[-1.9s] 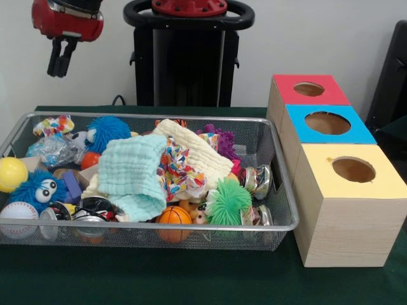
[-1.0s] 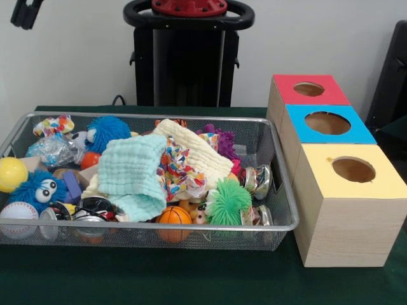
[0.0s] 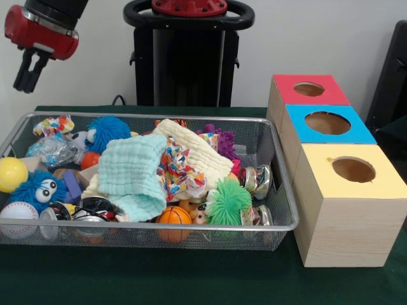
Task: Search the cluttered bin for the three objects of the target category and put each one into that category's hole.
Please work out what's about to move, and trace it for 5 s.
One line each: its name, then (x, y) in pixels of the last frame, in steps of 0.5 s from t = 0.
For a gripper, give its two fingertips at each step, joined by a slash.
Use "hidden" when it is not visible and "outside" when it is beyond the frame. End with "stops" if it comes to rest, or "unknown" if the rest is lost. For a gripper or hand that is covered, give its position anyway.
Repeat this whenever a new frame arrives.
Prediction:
crumpled clear plastic wrap: (56, 151) (56, 151) (56, 151) (56, 151) (56, 151) (56, 151) (56, 151) (56, 153) (54, 157) stops
red-orange ball: (93, 163) (93, 163) (93, 163) (93, 163) (93, 163) (93, 163) (93, 163) (92, 164) (88, 166) stops
gripper: (20, 92)/(19, 92) (30, 97)/(8, 93) (30, 101)/(8, 97) (23, 114)/outside (31, 122)/(7, 120) (70, 120)/(49, 121) (81, 128)/(60, 131) (79, 132)/(59, 135) (62, 137)/(42, 139) (59, 138)/(37, 140) (62, 145)/(40, 147)

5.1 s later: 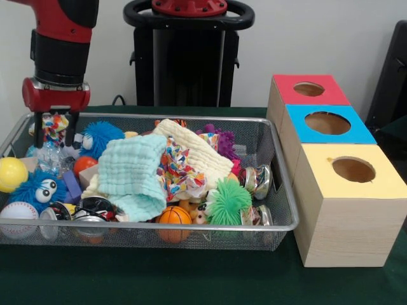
crumpled clear plastic wrap: (53, 159) (54, 159) (52, 158) (51, 159) (52, 161) (52, 156) (49, 147) (48, 143) (46, 142) (63, 142) (65, 140)
blue globe ball: (40, 154) (40, 154) (40, 154) (40, 154) (40, 154) (40, 149) (39, 143) (39, 142) (40, 145) (46, 151) (48, 153)
gripper: (63, 146)/(41, 147) (65, 153)/(44, 155) (58, 162)/(37, 166) (57, 170)/(36, 173) (59, 179)/(39, 183) (59, 170)/(41, 174) (54, 155)/(36, 160) (55, 153)/(36, 157) (52, 157)/(39, 160) (38, 156)/(38, 156) (34, 150)/(32, 151)

